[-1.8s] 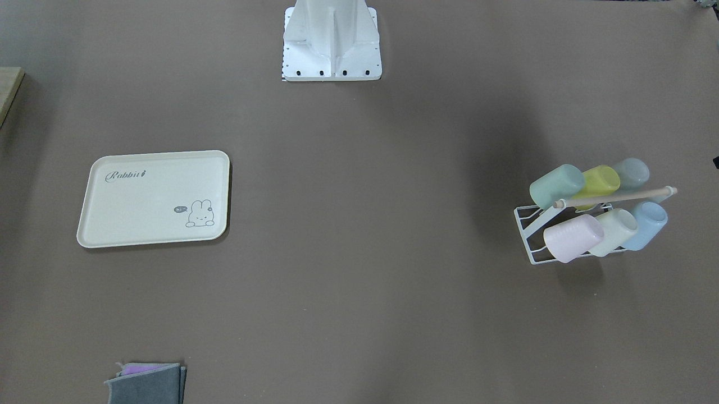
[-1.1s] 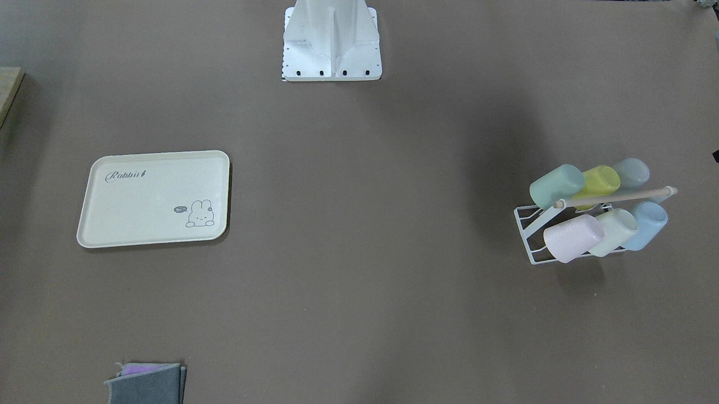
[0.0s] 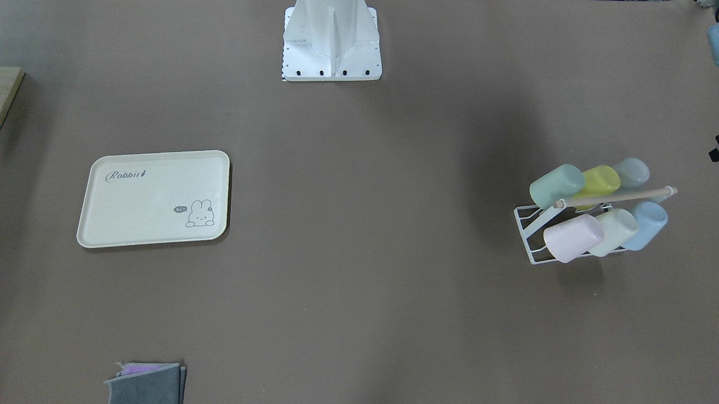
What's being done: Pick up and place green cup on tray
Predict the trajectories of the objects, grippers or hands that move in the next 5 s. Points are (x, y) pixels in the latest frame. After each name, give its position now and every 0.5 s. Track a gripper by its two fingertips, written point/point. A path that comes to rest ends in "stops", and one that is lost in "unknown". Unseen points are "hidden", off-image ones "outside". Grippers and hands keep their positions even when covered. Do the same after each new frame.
robot's left gripper: outside/(711, 159) outside/(675, 170) (642, 187)/(591, 172) (546, 185)/(500, 162) (537, 179)/(511, 146) (542, 177)/(532, 143) (540, 183)/(538, 148) (542, 189)/(540, 155) (549, 197)/(549, 164) (553, 204)/(554, 171) (557, 209)/(561, 176)
robot's right gripper: outside outside outside outside outside (42, 181)/outside (79, 195)/(40, 203) (106, 204)/(69, 210) (114, 202)/(79, 208) (109, 203)/(82, 207) (106, 203)/(83, 207)

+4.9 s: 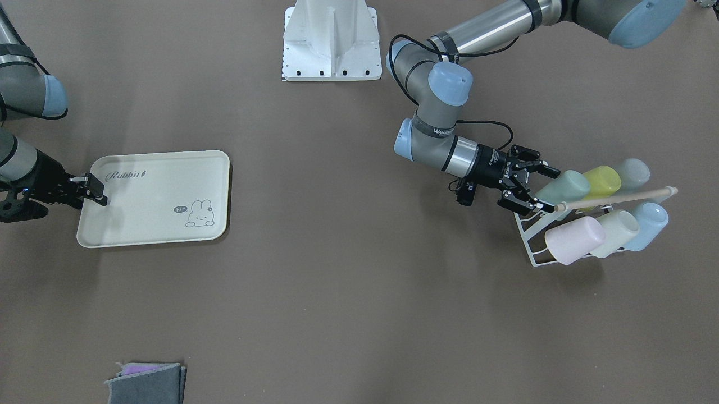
white rabbit tray: (155, 199) (158, 199) (156, 201) (154, 208) (178, 218) (202, 228) (242, 232) (288, 234) (317, 236) (329, 239) (341, 241)
robot's left gripper: (555, 208)/(558, 176) (562, 206)/(565, 174) (561, 199)/(560, 167) (562, 193)/(559, 161) (567, 197)/(565, 167) (561, 200)/(562, 170) (560, 186)/(563, 158) (555, 185)/(558, 157) (553, 187)/(560, 160) (561, 188)/(569, 161) (564, 191)/(572, 163)
robot's right gripper: (107, 203)/(83, 207) (101, 205)/(87, 207) (89, 208)/(88, 208) (77, 212)/(75, 213) (82, 220)/(81, 220) (119, 233)/(117, 233) (176, 240)/(174, 240) (221, 240)/(219, 241) (249, 242)/(247, 242) (263, 248)/(261, 249) (272, 244)/(270, 245)

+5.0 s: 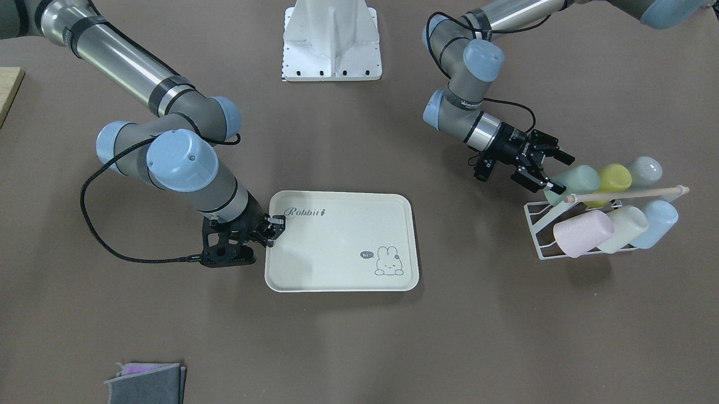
green cup: (573, 184) (572, 184) (572, 184) (573, 184) (575, 181) (579, 173) (576, 163) (537, 140) (482, 139) (413, 159) (370, 184)
robot's left gripper: (564, 191)/(572, 163) (565, 192)/(573, 165) (563, 195)/(573, 169) (567, 196)/(577, 170) (573, 194)/(579, 174) (576, 188)/(582, 167) (582, 171)/(588, 149) (558, 147)/(564, 124) (486, 134)/(482, 118) (425, 149)/(404, 147) (373, 184)/(345, 186)
robot's right gripper: (272, 244)/(270, 245) (277, 245)/(268, 246) (288, 244)/(253, 248) (288, 246)/(247, 250) (279, 254)/(236, 258) (237, 244)/(189, 246) (193, 224)/(140, 226) (105, 196)/(42, 200) outside outside outside

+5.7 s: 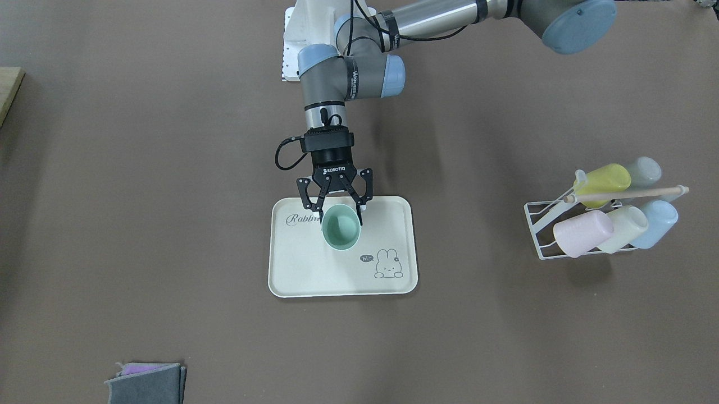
green cup: (342, 226) (345, 235) (347, 241) (346, 239) (345, 238) (344, 237) (343, 235) stops
robot's left gripper: (357, 226)/(325, 230) (361, 237)/(330, 243) (363, 244)/(333, 250) (363, 242)/(333, 248) (361, 240)/(331, 245) (359, 238)/(329, 244) (358, 236)/(326, 242) (357, 230)/(316, 236) (358, 228)/(313, 231) (363, 227)/(315, 224) (388, 240)/(340, 224)

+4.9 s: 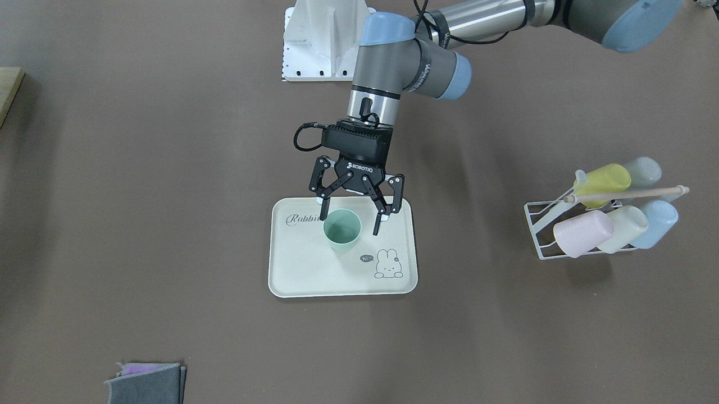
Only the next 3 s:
robot's left gripper: (374, 234)/(326, 221) (484, 255)/(433, 241) (663, 249)/(608, 236) outside/(710, 184) outside outside outside

